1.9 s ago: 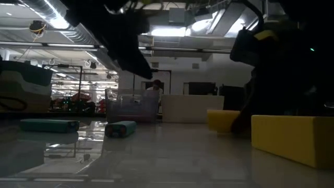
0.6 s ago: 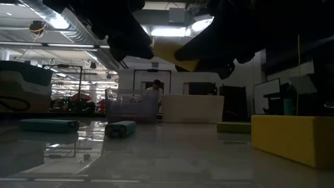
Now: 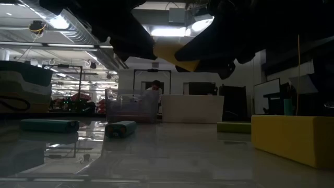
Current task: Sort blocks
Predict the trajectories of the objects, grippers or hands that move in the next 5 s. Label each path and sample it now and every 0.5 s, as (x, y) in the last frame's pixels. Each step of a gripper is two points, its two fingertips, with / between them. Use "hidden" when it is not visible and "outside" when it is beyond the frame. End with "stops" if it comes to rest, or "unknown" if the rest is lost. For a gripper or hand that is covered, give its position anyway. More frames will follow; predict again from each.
yellow block: (176, 56) (179, 60) (181, 61) (182, 63) (176, 46) (171, 38) (165, 36) (122, 29) (76, 25) hidden hidden
robot's left gripper: (156, 58)/(153, 48) (159, 62)/(152, 49) (162, 57)/(156, 44) (162, 58)/(156, 47) (170, 46)/(165, 31) (172, 40)/(169, 29) (170, 40)/(168, 33) (139, 33)/(135, 25) (4, 21)/outside outside outside
robot's right gripper: (175, 59)/(176, 68) (178, 66)/(179, 73) (179, 67)/(179, 74) (184, 72)/(183, 79) (171, 45)/(172, 55) (165, 32)/(166, 44) (166, 33)/(166, 47) (169, 32)/(166, 48) (196, 48)/(189, 66) (222, 50)/(220, 59) (248, 76)/(252, 77)

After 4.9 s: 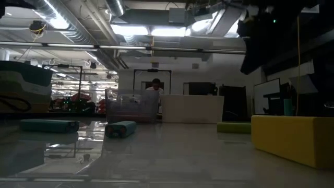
robot's right gripper: (243, 71)/(246, 73) (260, 85)/(267, 85) (279, 101)/(284, 98) (275, 102)/(282, 99) (282, 107)/(288, 102) (288, 108)/(293, 102) (290, 115)/(296, 109) (289, 116)/(295, 111) (268, 115)/(274, 110) (252, 110)/(257, 107) (247, 109)/(250, 106)

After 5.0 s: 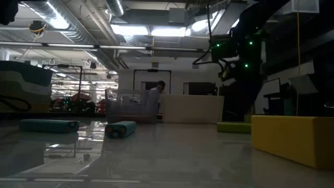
robot's right gripper: (247, 109)/(250, 106) (246, 111)/(250, 110) (252, 117)/(255, 114) (252, 116)/(255, 113) (251, 116)/(255, 114) (253, 111)/(256, 108) (252, 111)/(256, 109) (252, 111)/(255, 110) (251, 112)/(256, 110) (250, 117)/(256, 115) (254, 120)/(257, 120)

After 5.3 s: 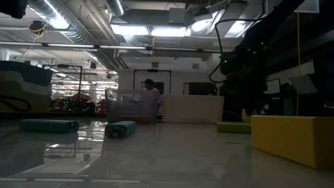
yellow block: (250, 116) (238, 100) (222, 83) hidden hidden hidden hidden hidden hidden hidden hidden
robot's left gripper: outside (20, 39)/(3, 14) (76, 14)/outside (111, 6)/outside outside outside outside outside outside outside outside
robot's right gripper: (249, 114)/(253, 118) (260, 107)/(262, 114) (223, 77)/(220, 88) outside/(154, 3) outside outside outside outside outside outside outside

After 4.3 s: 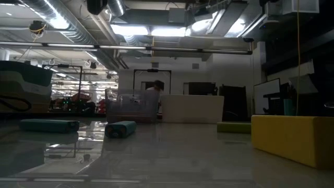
robot's right gripper: outside outside outside outside outside outside (181, 12)/(180, 21) (208, 62)/(201, 71) (217, 85)/(213, 92) (290, 91)/(262, 100) (331, 135)/(284, 126)

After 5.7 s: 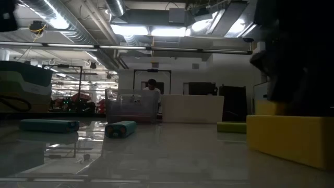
yellow cube block: (273, 113) (194, 22) (169, 34) (162, 30) (154, 18) (150, 14) (151, 16) (100, 20) (30, 7) hidden hidden
robot's left gripper: outside (109, 25)/(116, 0) (141, 44)/(151, 24) (152, 31)/(161, 9) (152, 31)/(161, 9) (153, 29)/(161, 8) (154, 27)/(159, 13) (135, 31)/(139, 18) outside outside outside
robot's right gripper: (282, 125)/(266, 120) (193, 29)/(190, 28) (167, 38)/(169, 37) (162, 33)/(165, 34) (154, 20)/(157, 21) (149, 13)/(153, 14) (149, 13)/(153, 15) (157, 10)/(161, 15) (218, 51)/(209, 55) (235, 64)/(228, 67) (242, 88)/(236, 89)

